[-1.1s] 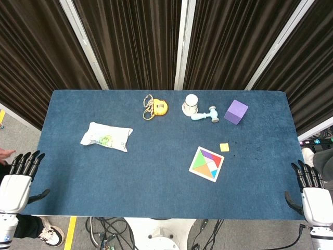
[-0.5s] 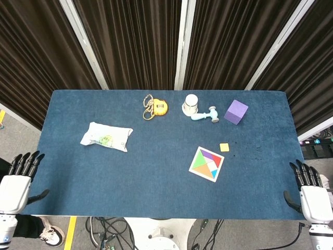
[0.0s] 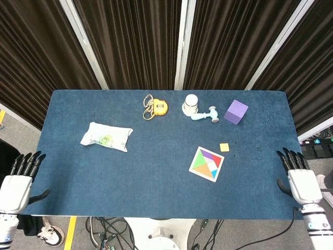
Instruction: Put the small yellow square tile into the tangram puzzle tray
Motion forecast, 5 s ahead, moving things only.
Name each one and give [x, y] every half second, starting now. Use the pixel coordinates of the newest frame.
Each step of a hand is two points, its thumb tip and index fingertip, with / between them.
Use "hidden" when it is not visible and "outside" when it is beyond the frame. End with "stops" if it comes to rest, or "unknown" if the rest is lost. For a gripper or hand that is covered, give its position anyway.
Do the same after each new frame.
small yellow square tile: [224, 147] [224, 147] [224, 147] [224, 147] [224, 148] [225, 149] [225, 150] [220, 155] [214, 165] [211, 164] [211, 165]
left robot hand: [50, 191]/[45, 155] [49, 191]/[43, 155] [45, 190]/[38, 154] [42, 190]/[35, 154] [42, 190]/[34, 154] [42, 190]/[34, 155] [43, 190]/[35, 155] [43, 191]/[35, 155] [42, 191]/[34, 155] [41, 192]/[33, 156] [41, 192]/[32, 156]
right robot hand: [278, 180]/[277, 152] [255, 162]/[246, 137] [236, 155]/[225, 131] [230, 153]/[221, 132] [229, 154]/[222, 137] [229, 155]/[224, 142] [229, 155]/[224, 142] [224, 160]/[218, 148] [219, 170]/[211, 158] [216, 169]/[209, 158] [216, 169]/[207, 158]

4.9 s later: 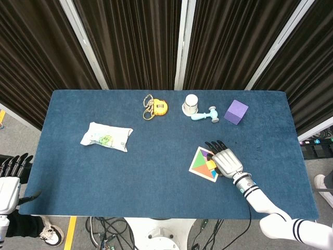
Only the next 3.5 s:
left robot hand: [41, 192]/[33, 156] [40, 192]/[28, 159] [40, 192]/[26, 160] [42, 192]/[33, 156] stops
right robot hand: [216, 169]/[208, 159] [216, 170]/[204, 153] [217, 171]/[204, 154] [220, 174]/[208, 158] [219, 174]/[208, 161] [219, 174]/[209, 162] [219, 178]/[208, 167] [243, 169]/[235, 145]

